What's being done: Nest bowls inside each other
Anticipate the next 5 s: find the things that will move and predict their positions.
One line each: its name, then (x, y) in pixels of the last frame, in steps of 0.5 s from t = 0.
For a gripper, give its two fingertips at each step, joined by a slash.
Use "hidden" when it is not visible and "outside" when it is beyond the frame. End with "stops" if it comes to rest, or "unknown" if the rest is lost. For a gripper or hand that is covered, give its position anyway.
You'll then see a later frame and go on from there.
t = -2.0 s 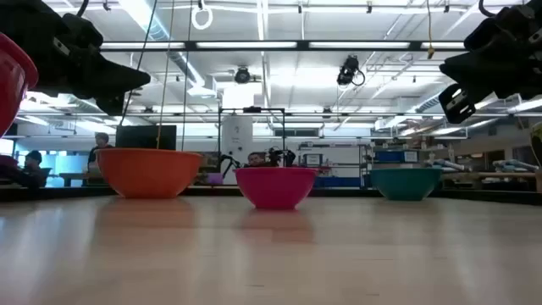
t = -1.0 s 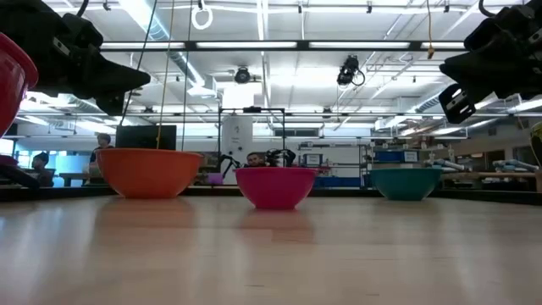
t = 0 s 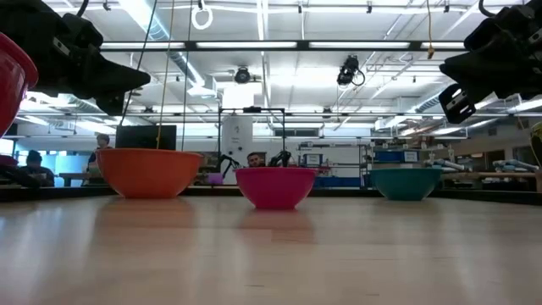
orange bowl: (149, 172) (149, 172) (149, 172) (149, 172) (149, 172) (149, 172) (149, 172) (149, 172) (148, 170) (116, 92) hidden
robot's left gripper: (146, 79)/(146, 79) (148, 80)/(148, 80) (149, 64)/(149, 64) (148, 83)/(148, 83) (154, 65)/(154, 63) (145, 88)/(152, 82) (138, 108)/(143, 106) (127, 115)/(131, 113) (127, 115)/(132, 113) (149, 29)/(157, 20) (145, 23)/(155, 14)
robot's right gripper: (443, 66)/(439, 70) (443, 66)/(439, 70) (430, 73)/(427, 77) (409, 60)/(409, 64) (381, 92)/(382, 96) (304, 71)/(305, 74) (221, 119)/(226, 125) (186, 142)/(203, 156) (192, 160)/(196, 163) (197, 98)/(198, 100) (114, 1)/(115, 4)

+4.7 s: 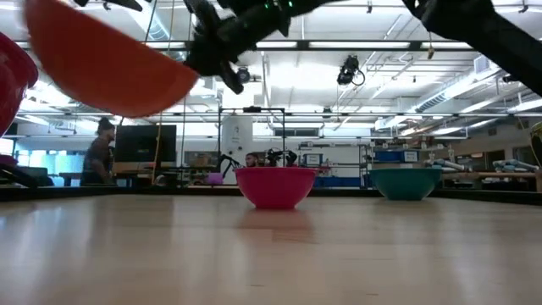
large red bowl: (13, 83) (13, 83) (32, 94) (52, 108) (59, 115) stops
orange bowl: (103, 61) hidden (56, 25) hidden hidden hidden hidden hidden hidden hidden hidden
yellow-green bowl: (537, 142) (537, 142) (537, 142) (537, 142) (537, 142) (537, 142) (537, 142) (538, 141) (420, 91) (348, 62) (296, 42)
robot's left gripper: (144, 13)/(152, 5) (150, 30)/(160, 20) (166, 44)/(177, 34) (169, 41)/(179, 29) (159, 35)/(167, 21) (183, 48)/(191, 34) (220, 49)/(226, 31) (217, 49)/(223, 29) (234, 45)/(241, 26) (267, 34)/(280, 8) (264, 47)/(279, 30)
robot's right gripper: (173, 70)/(174, 72) outside outside outside/(109, 12) (334, 62)/(344, 69) (511, 91)/(533, 102) outside outside (461, 84)/(462, 84) (379, 59)/(380, 60) (341, 50)/(343, 51)

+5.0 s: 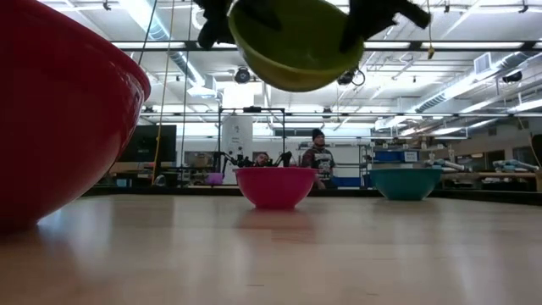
yellow-green bowl: (296, 42) (255, 42) (189, 38) (116, 34) (58, 30) hidden hidden hidden hidden hidden hidden
teal bowl: (405, 183) (405, 183) (405, 183) (405, 183) (405, 183) (405, 183) (405, 183) (408, 177) (407, 179) (336, 123) (204, 68)
robot's left gripper: (264, 47)/(279, 30) (241, 55)/(244, 52) (182, 65)/(184, 61) (110, 33)/(104, 25) (40, 113)/(30, 105) (39, 124)/(9, 98) (111, 65)/(96, 40) (141, 45)/(139, 23) (125, 49)/(124, 29) (124, 46)/(124, 26) (136, 46)/(138, 31)
robot's right gripper: (341, 50)/(343, 51) (313, 41)/(324, 49) outside outside outside/(322, 2) (361, 40)/(382, 55) (385, 116)/(400, 114) (383, 174)/(393, 169) (391, 190)/(393, 189) (325, 110)/(326, 111) outside

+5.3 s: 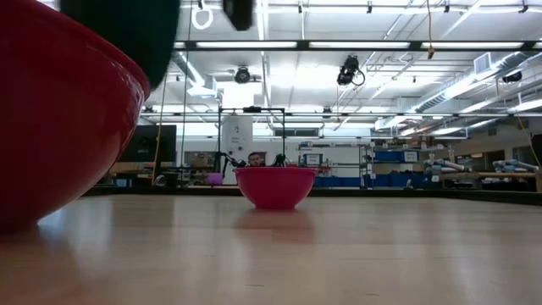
large red bowl: (59, 115) (68, 116) stops
teal bowl: (119, 38) (76, 34) hidden hidden hidden hidden hidden hidden hidden hidden hidden
pink bowl: (275, 186) (275, 186) (275, 186) (275, 186) (270, 182) (227, 145) (124, 39) hidden hidden hidden hidden
robot's left gripper: (146, 38)/(149, 19) (145, 35)/(148, 15) (146, 36)/(151, 16) (159, 37)/(167, 18) (163, 38)/(172, 20) (154, 44)/(162, 29) (153, 53)/(162, 42) (148, 51)/(155, 37) (161, 26)/(166, 12) (125, 38)/(123, 25) (133, 35)/(131, 30)
robot's right gripper: outside outside outside/(178, 3) (305, 97)/(326, 99) (304, 181)/(324, 184) (234, 131)/(238, 135) (159, 58)/(162, 64) (98, 39)/(122, 73) (222, 1)/(242, 29) outside (409, 2)/(409, 2)

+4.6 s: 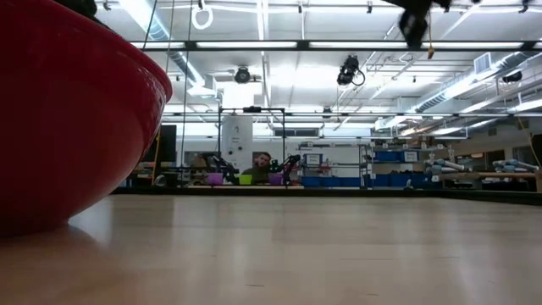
robot's left gripper: (130, 55)/(128, 44) (127, 42)/(126, 40) (132, 32)/(131, 32) (141, 58)/(141, 58) (146, 72)/(146, 72) (146, 89)/(145, 88) stops
robot's right gripper: outside (418, 4)/(418, 4) (426, 40)/(426, 40) (424, 54)/(424, 54) (427, 70)/(427, 70) (412, 86)/(412, 88) stops

